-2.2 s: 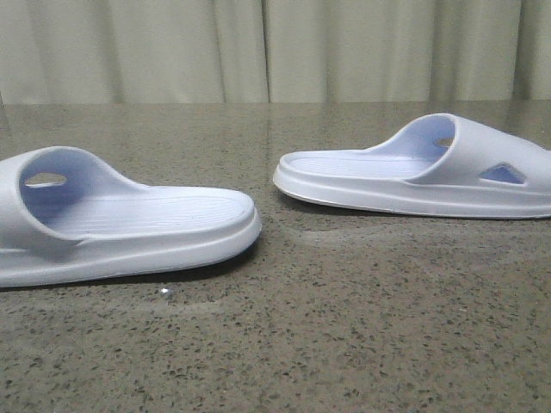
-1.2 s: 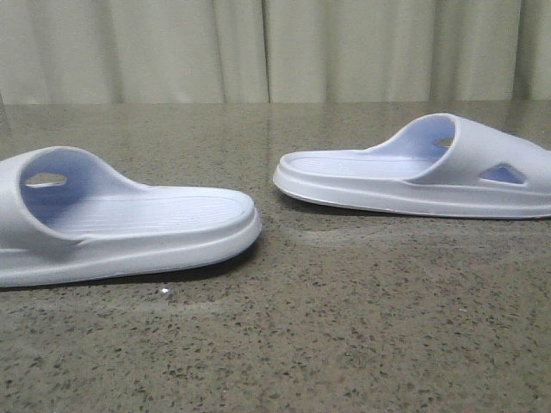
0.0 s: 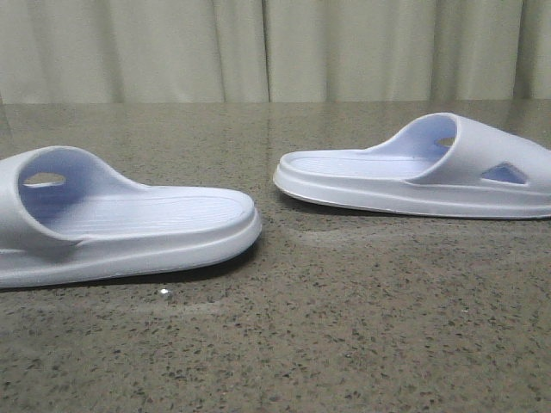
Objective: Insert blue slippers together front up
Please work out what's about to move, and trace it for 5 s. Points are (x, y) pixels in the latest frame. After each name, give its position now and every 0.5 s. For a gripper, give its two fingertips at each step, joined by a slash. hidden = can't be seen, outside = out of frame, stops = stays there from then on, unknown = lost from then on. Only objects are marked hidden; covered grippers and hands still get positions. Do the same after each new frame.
pale blue slipper: (110, 222) (110, 222) (110, 222) (110, 222) (110, 222) (110, 222) (110, 222) (110, 222) (114, 221) (120, 214) (124, 191)

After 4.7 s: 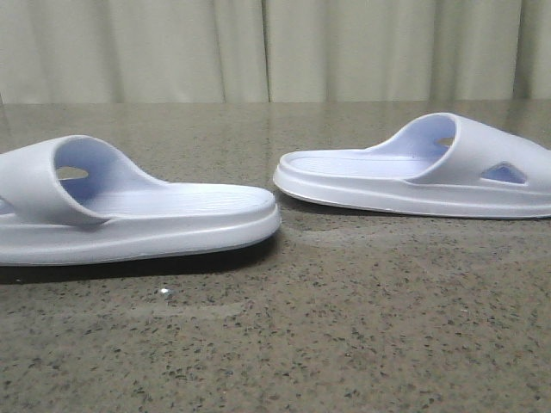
pale blue slipper: (122, 209) (126, 179) (133, 140) (140, 101) (145, 77) (146, 78) (151, 80) (154, 80) (153, 81) (160, 68) (167, 51)
pale blue slipper: (427, 172) (427, 172) (427, 172) (427, 172) (427, 172) (417, 173) (414, 168) (427, 136) hidden hidden hidden
right gripper: outside outside outside outside (544, 83)/(540, 147) (526, 77)/(520, 146) (521, 71)/(534, 161) (538, 15)/(545, 115) outside outside outside

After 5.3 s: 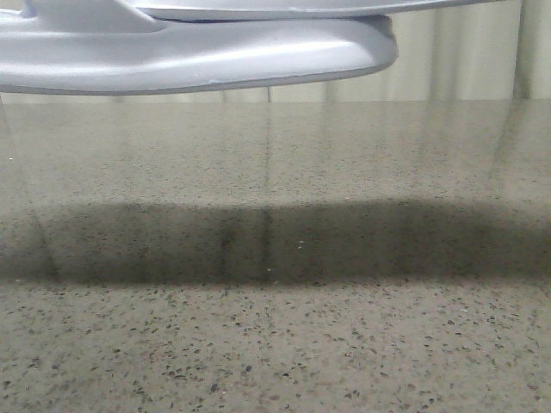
pale blue slipper: (172, 41) (149, 77) (143, 72) (139, 69) (172, 42) (206, 28) (201, 88) (197, 149) (197, 162) (196, 168) (196, 177)
pale blue slipper: (327, 2) (316, 11) (304, 11) (291, 16) hidden hidden hidden (331, 119) (331, 119) (330, 124) (328, 130)

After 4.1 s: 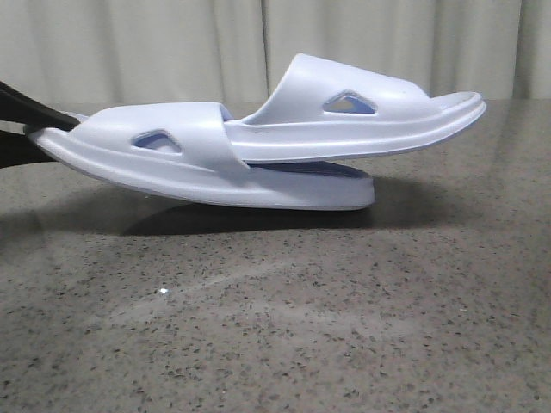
pale blue slipper: (197, 162) (196, 170) (195, 178) (195, 187) stops
pale blue slipper: (331, 119) (329, 125) (327, 131) (325, 138) stops

